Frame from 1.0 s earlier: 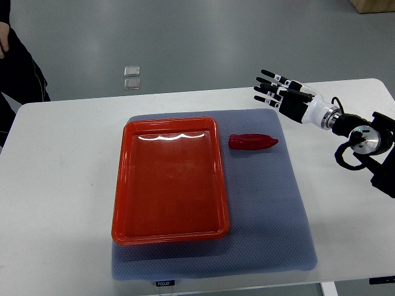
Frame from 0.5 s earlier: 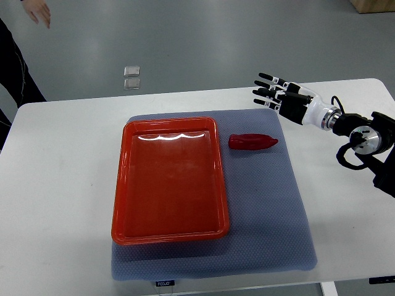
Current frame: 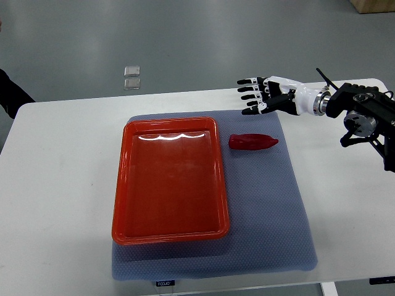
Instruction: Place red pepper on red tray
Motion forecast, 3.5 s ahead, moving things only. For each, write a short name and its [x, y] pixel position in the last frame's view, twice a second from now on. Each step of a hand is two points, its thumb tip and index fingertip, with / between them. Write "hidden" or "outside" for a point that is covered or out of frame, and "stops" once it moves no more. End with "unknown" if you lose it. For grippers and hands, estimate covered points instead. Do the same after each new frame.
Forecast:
red pepper: [252, 142] [252, 142] [252, 142] [252, 142] [250, 140] [215, 137] [170, 159] [167, 163]
right robot hand: [243, 112]/[238, 82] [259, 141]/[239, 110] [260, 148]/[241, 118] [253, 150]/[236, 131] [251, 145]/[239, 133] [219, 141]/[206, 131] [179, 158]/[158, 139] [180, 158]/[151, 125]
human hand on the left: outside outside outside outside outside outside [12, 25]/[25, 28] [8, 38]/[12, 33]

